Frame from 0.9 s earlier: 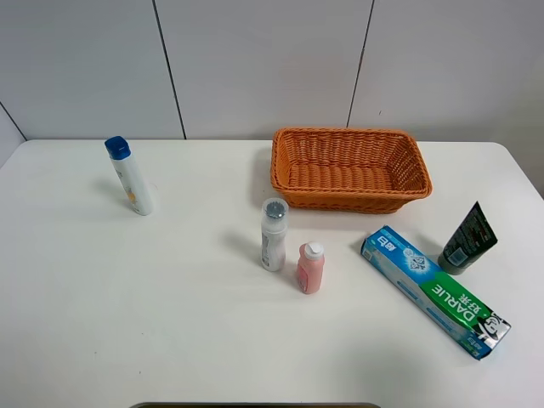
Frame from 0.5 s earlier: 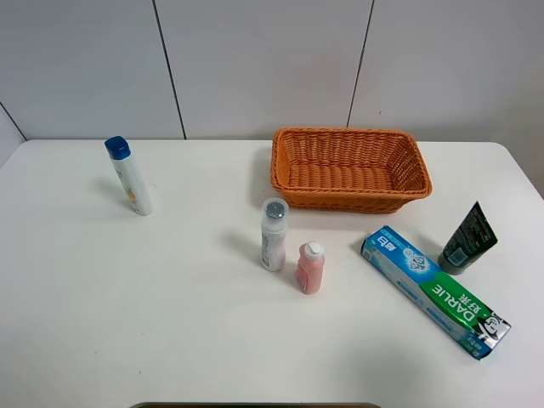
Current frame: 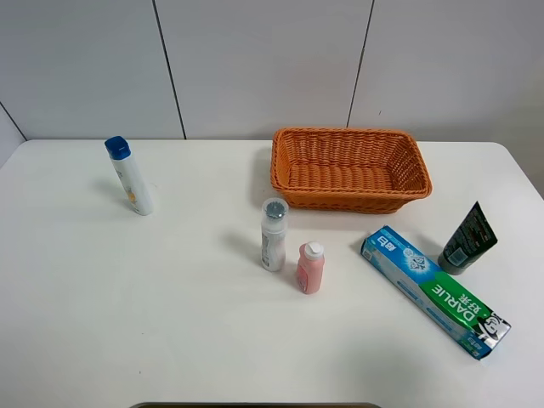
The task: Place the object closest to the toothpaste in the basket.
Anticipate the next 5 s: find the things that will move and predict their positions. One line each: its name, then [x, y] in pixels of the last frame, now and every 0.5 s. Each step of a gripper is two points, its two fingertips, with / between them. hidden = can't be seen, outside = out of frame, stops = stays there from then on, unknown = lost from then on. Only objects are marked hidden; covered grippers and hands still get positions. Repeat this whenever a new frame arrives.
black cosmetic tube: [468, 241] [468, 241] [468, 241] [468, 241] [468, 241] [468, 241] [465, 242] [464, 243] [470, 198] [465, 154] [430, 159]
black robot gripper: outside outside outside [486, 202]/[531, 203] [460, 224]/[503, 223] [447, 244]/[487, 240] [452, 247]/[474, 242] [455, 246]/[469, 241] [461, 200]/[476, 194] [457, 155]/[471, 150] [420, 161]/[434, 155]

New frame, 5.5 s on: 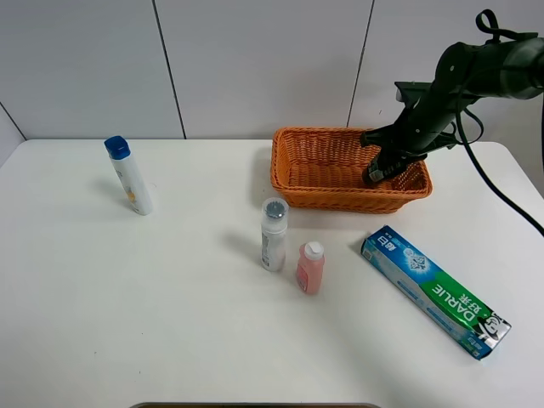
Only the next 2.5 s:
black cosmetic tube: [393, 164] [394, 165] [397, 169] [399, 172] stops
black robot gripper: [382, 167]/[394, 161] [387, 161]/[405, 156] [407, 137]/[444, 136] [419, 122]/[468, 123] outside outside

